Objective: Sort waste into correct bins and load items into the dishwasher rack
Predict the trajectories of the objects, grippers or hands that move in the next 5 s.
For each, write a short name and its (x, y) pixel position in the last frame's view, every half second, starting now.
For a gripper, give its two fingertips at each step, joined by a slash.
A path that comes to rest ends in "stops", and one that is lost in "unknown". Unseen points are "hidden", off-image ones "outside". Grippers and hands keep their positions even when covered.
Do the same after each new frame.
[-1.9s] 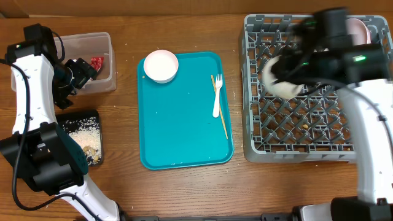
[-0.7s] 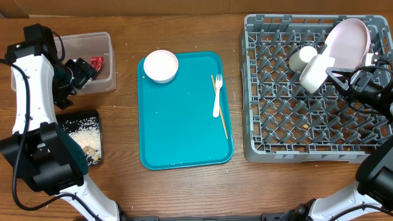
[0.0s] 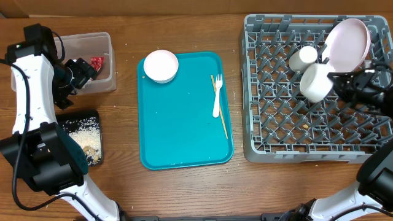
white bowl: (317, 82) (319, 87) (321, 93) (320, 93) (320, 96) (322, 100) stops
white plastic fork: (217, 96) (217, 96) (217, 96) (217, 96) (217, 96) (217, 96) (217, 96) (217, 96) (217, 96) (214, 96) (209, 98)
robot's right gripper: (326, 76)/(326, 78) (342, 82)/(345, 93) (365, 68)/(372, 77) (319, 74)/(322, 75) (323, 90)/(325, 92) (316, 89)/(322, 93) (217, 70)/(243, 72) (207, 93)/(231, 92) (203, 94)/(223, 94) (208, 98)/(216, 98) (209, 98)/(209, 98)

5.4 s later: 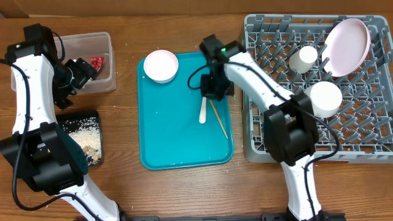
white plastic fork: (204, 102) (204, 102) (204, 102) (204, 102) (203, 102) (201, 104) (193, 116) (186, 122) stops
wooden chopstick: (214, 108) (214, 108) (214, 108) (214, 108) (214, 109) (213, 111) (208, 117) (203, 119) (209, 110) (219, 95) (230, 80)
robot's right gripper: (212, 97)/(212, 97) (222, 71)/(234, 72) (196, 107)/(207, 106) (196, 102)/(208, 102) (198, 100)/(209, 100) (202, 103)/(203, 103) (211, 93)/(211, 93) (214, 89)/(222, 90) (204, 114)/(212, 115) (209, 112)/(209, 112) (231, 75)/(232, 75)

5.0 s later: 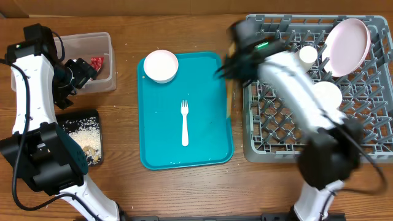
white plastic fork: (185, 123) (185, 123) (185, 123) (185, 123) (186, 123) (189, 124) (206, 107) (238, 69) (252, 60) (250, 63) (250, 63)
wooden chopstick: (230, 80) (253, 65) (256, 71) hidden hidden hidden hidden hidden hidden hidden hidden
robot's right gripper: (231, 75)/(232, 75) (267, 46)/(268, 46) (260, 63)/(272, 64) (204, 75)/(223, 75) (179, 122)/(198, 121) (187, 120)/(190, 120) (200, 118)/(201, 118) (269, 37)/(271, 37) (253, 43)/(272, 43) (209, 48)/(228, 47) (156, 84)/(171, 79)

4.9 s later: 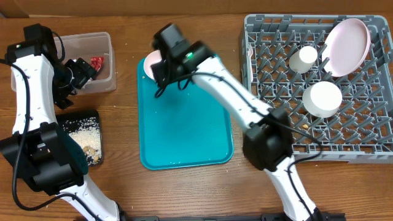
pale pink bowl: (161, 66) (161, 66) (162, 66) (162, 66) (163, 66) (180, 83) (180, 83) (180, 83) (193, 76) (227, 57) (293, 47)
robot's right gripper: (157, 78)/(172, 73) (168, 83)/(183, 81) (156, 66)/(171, 65) (177, 64)/(192, 65) (176, 74)/(190, 75) (196, 87)/(212, 88) (156, 89)/(173, 78) (163, 95)/(177, 85) (172, 94)/(173, 94) (186, 76)/(186, 76) (290, 40)/(290, 40)

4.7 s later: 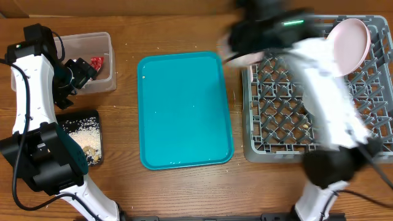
pale pink bowl: (241, 49) (282, 59) (266, 80) (269, 87) (270, 92) (270, 92) (270, 92) (271, 95) (273, 98) stops
robot's right gripper: (237, 40)/(237, 40) (282, 58)/(282, 58) (271, 77)/(271, 77) (290, 74)/(290, 79) (317, 68)/(322, 73) (269, 80)/(271, 81) (277, 86)/(277, 86) (274, 80)/(274, 80) (279, 91)/(279, 91) (292, 93)/(293, 93) (299, 125)/(335, 143)

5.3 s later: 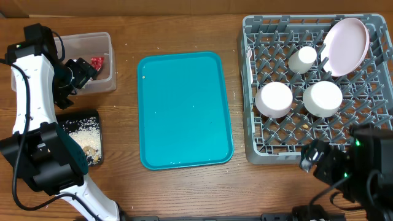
robot's left gripper: (75, 102)/(95, 79) (75, 102)/(95, 79) (75, 102)/(95, 79) (75, 102)/(95, 79) (75, 102)/(95, 79) (75, 102)/(95, 79) (75, 102)/(95, 79) (68, 106)/(91, 82) (90, 95)/(118, 83) (103, 117)/(135, 117) (104, 132)/(136, 131)
robot's right gripper: (303, 149)/(339, 168) (306, 138)/(343, 152) (298, 127)/(333, 127) (278, 122)/(310, 114) (274, 127)/(304, 122) stops

